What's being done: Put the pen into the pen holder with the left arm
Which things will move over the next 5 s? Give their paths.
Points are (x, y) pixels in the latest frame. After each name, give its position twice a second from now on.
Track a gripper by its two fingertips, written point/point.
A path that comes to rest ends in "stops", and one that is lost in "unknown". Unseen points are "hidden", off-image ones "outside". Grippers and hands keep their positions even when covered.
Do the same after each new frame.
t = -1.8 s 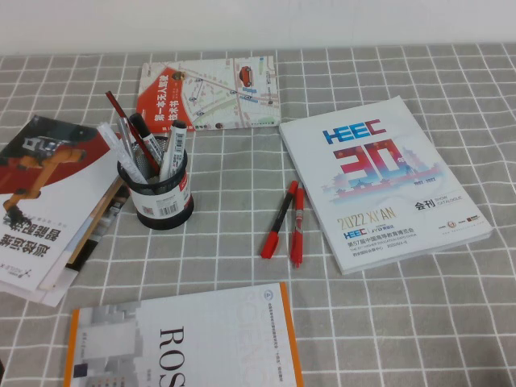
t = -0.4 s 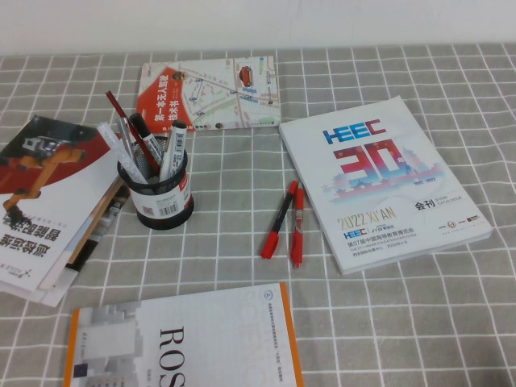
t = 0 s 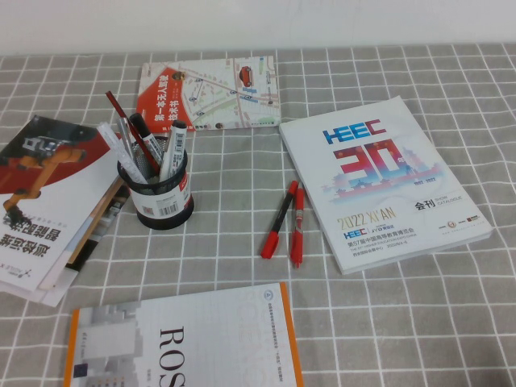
robot's left gripper: outside outside (54, 262)/(54, 262) (194, 225)/(194, 225) (273, 207)/(273, 207) (284, 211)/(284, 211) (273, 202)/(290, 211) (265, 210)/(281, 219) (267, 212)/(283, 220) (267, 212)/(283, 221) (271, 220)/(287, 229)

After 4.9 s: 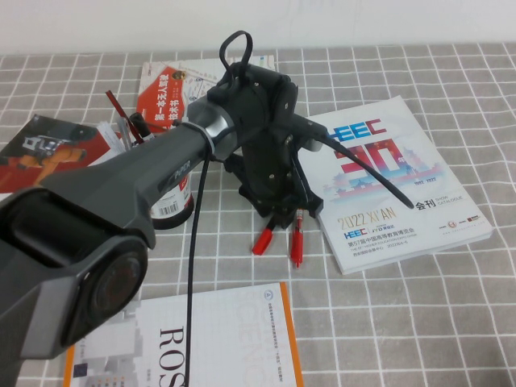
black pen with red caps: (277, 219) (279, 191) (281, 164) (278, 138) (255, 117) (233, 97) (202, 92) (172, 87) (146, 84) (139, 86) (121, 84)
red pen: (298, 227) (299, 237) (299, 247) (300, 255) stops
robot's left gripper: (272, 214)/(288, 223) (264, 222)/(278, 232) (267, 224)/(270, 226) (279, 131)/(283, 134) (286, 120)/(292, 124) (215, 125)/(221, 129) (120, 94)/(127, 96) (140, 91)/(145, 92) (147, 103)/(152, 104) (142, 102)/(148, 104) (109, 95)/(115, 96)

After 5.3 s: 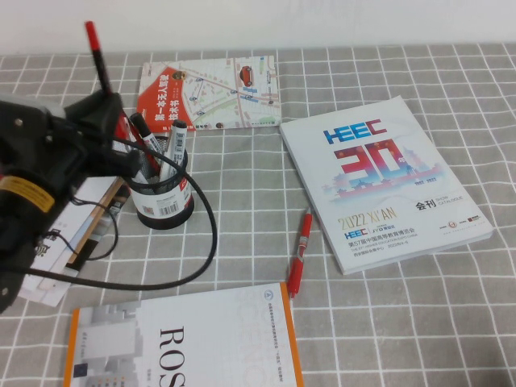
black pen with red caps: (107, 81) (123, 100) (139, 118) (136, 124) (142, 149) (144, 160) stops
robot's left gripper: (108, 99)/(114, 100) (137, 115)/(142, 116) (145, 136)/(150, 137) (137, 139)/(144, 140) (121, 124)/(146, 128) (46, 85)/(46, 85) outside outside outside outside unknown

